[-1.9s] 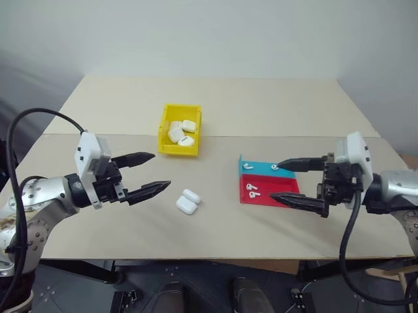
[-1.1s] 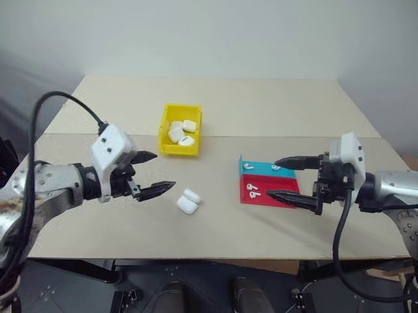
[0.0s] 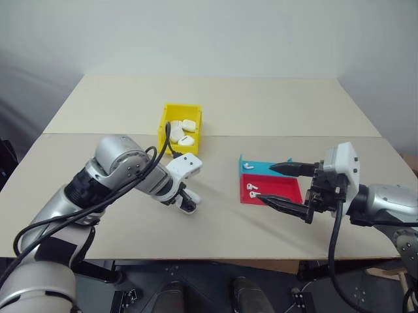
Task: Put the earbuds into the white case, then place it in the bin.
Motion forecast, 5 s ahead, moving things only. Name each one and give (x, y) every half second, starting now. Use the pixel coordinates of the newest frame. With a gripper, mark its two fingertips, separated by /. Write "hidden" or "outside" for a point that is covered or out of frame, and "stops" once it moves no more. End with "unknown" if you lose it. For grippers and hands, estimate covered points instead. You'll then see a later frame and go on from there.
white earbud case: (188, 202) (188, 202) (188, 196) (194, 170) (206, 153) (197, 168) (199, 175) (202, 174) (206, 174) (206, 174) (216, 173)
white earbud: (254, 194) (254, 194) (254, 194) (254, 194) (254, 194) (254, 194) (254, 194) (254, 194) (254, 194) (256, 193) (263, 132)
left gripper: (181, 190)/(195, 209) (182, 196)/(199, 215) (183, 195)/(196, 207) (188, 168)/(205, 179) (206, 149)/(219, 168) (205, 158)/(208, 188) (209, 164)/(209, 196) (212, 164)/(213, 196) (214, 164)/(217, 196) (215, 164)/(218, 196) (226, 163)/(227, 196)
right gripper: (268, 168)/(256, 196) (268, 169)/(255, 196) (268, 170)/(255, 198) (271, 164)/(256, 192) (268, 153)/(255, 179) (262, 168)/(257, 186) (259, 177)/(256, 195) (257, 182)/(255, 196) (255, 186)/(254, 197) (255, 189)/(254, 195) (260, 128)/(258, 134)

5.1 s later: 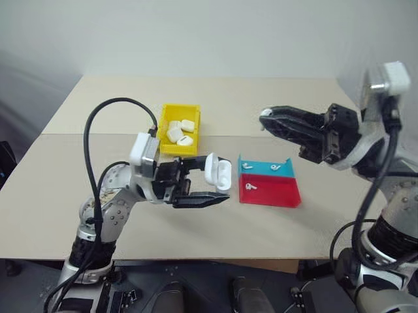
white earbud case: (219, 173) (218, 173) (217, 173) (217, 173) (219, 171) (218, 171) (217, 170) (202, 166) (200, 165) (191, 165) (186, 164)
white earbud: (265, 117) (241, 138) (227, 151) (225, 152) (222, 156) (224, 160) (224, 160) (206, 159) (204, 158) (195, 158) (190, 157)
left gripper: (229, 162)/(230, 196) (228, 162)/(229, 196) (227, 162)/(229, 196) (227, 162)/(229, 196) (227, 160)/(231, 194) (227, 160)/(230, 194) (227, 160)/(229, 192) (207, 156)/(214, 187) (204, 155)/(213, 185) (195, 155)/(204, 184) (189, 154)/(200, 183)
right gripper: (261, 113)/(259, 119) (238, 134)/(235, 141) (224, 147)/(220, 155) (222, 147)/(218, 156) (219, 151)/(216, 160) (225, 141)/(216, 163) (225, 143)/(218, 167) (269, 132)/(261, 150) (259, 140)/(259, 157) (248, 149)/(249, 161) (243, 156)/(243, 166)

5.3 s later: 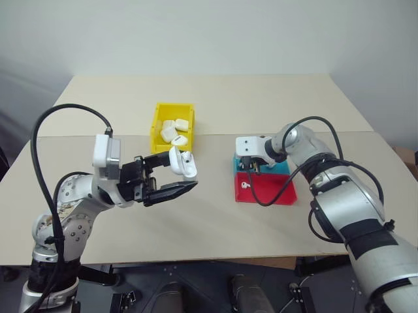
white earbud case: (184, 163) (196, 158) (212, 152) (215, 151) (213, 152) (212, 153) (212, 153) (217, 153) (222, 155) (218, 149) (203, 135)
white earbud: (187, 156) (200, 151) (217, 145) (219, 144) (218, 144) (217, 146) (217, 146) (219, 149) hidden hidden hidden
white earbud: (242, 165) (241, 149) (239, 128) (220, 142) (218, 149) (219, 156) (218, 158) (223, 160) hidden hidden hidden
left gripper: (186, 154)/(198, 182) (199, 149)/(211, 178) (216, 143)/(226, 173) (218, 142)/(228, 172) (217, 143)/(227, 173) (215, 145)/(225, 174) (214, 145)/(225, 174) (219, 145)/(229, 172) (222, 147)/(231, 172) (216, 140)/(227, 164) (197, 126)/(214, 144)
right gripper: (240, 160)/(240, 168) (239, 145)/(239, 151) (239, 123)/(237, 131) (218, 136)/(216, 145) (217, 143)/(213, 153) (215, 148)/(212, 162) (223, 153)/(222, 170) (217, 144)/(216, 152) (206, 146)/(204, 150) (221, 127)/(219, 131) (242, 126)/(240, 129)

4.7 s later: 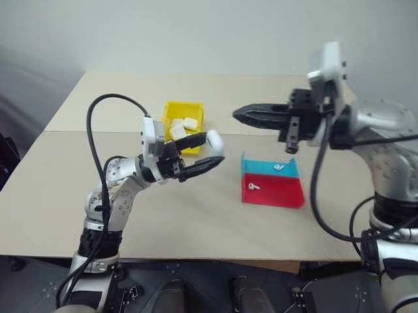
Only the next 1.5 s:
white earbud case: (215, 143) (198, 133) (187, 128) (175, 124)
left gripper: (212, 135)/(225, 158) (191, 123)/(209, 140) (175, 114)/(197, 129) (159, 105)/(184, 118)
right gripper: (234, 112)/(233, 115) (241, 130)/(240, 133) (240, 140)/(238, 143) (239, 151)/(237, 153)

